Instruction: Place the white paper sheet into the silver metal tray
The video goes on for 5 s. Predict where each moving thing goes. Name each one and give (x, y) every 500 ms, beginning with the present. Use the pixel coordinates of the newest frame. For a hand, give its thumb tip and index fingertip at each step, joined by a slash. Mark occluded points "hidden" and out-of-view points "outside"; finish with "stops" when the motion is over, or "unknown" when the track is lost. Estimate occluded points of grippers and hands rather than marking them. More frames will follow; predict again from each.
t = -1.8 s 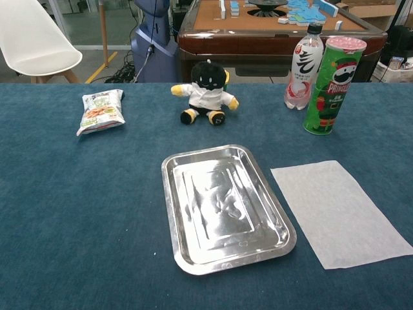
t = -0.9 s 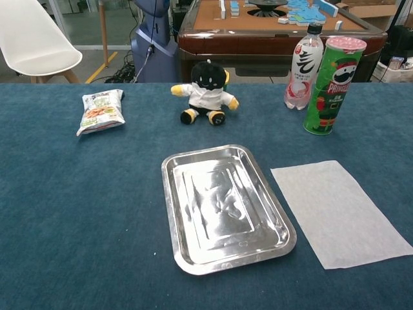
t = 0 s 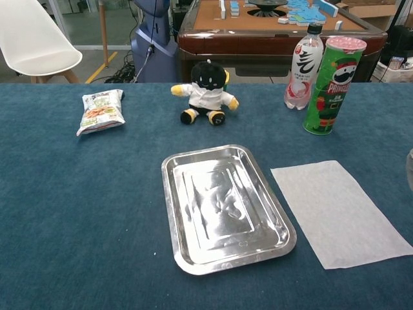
white paper sheet: (338, 213) (338, 213) (338, 213) (338, 213) (338, 213) (338, 213) (334, 203) (332, 192) (336, 185) (325, 168) (306, 154)
right robot hand: outside (397, 251)/(398, 217) (385, 263)/(384, 232) (374, 269)/(374, 238) (360, 268)/(359, 239) (356, 269)/(356, 242) (348, 247)/(351, 235) (348, 224)/(353, 222) (354, 194)/(359, 192) (336, 171)/(342, 169) (310, 153)/(317, 151)

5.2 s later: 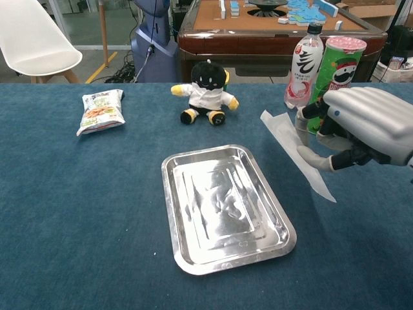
white paper sheet: (296, 149) (247, 154) (230, 180) (222, 191) (222, 186) (219, 177) (220, 176) (219, 183) (222, 199) (224, 209) (224, 209)
right robot hand: (298, 148)/(305, 146) (253, 152)/(261, 150) (245, 177)/(252, 174) (249, 186)/(257, 182) (251, 179)/(258, 176) (242, 172)/(249, 170) (242, 175)/(243, 162) (244, 189)/(233, 151) (248, 198)/(232, 154) (256, 181)/(242, 177) (256, 184)/(241, 202)

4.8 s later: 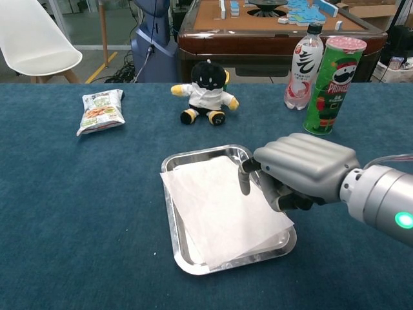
right robot hand: (259, 174)/(246, 193) (250, 200)/(235, 216) (245, 209)/(230, 223) (241, 207)/(226, 222) (240, 203)/(225, 217) (242, 198)/(227, 211) (259, 203)/(241, 218) (270, 215)/(251, 230) (269, 222)/(252, 237) (264, 225)/(247, 240) (259, 225)/(242, 240)

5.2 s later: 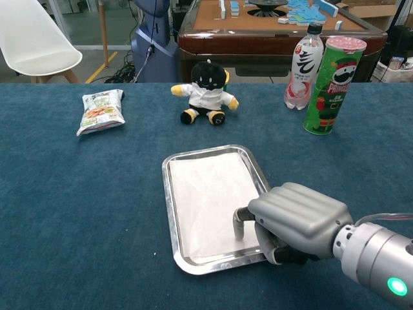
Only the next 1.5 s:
right robot hand: (257, 224)/(239, 239) (267, 203)/(247, 218) (328, 191)/(307, 180) (378, 192)/(354, 159)

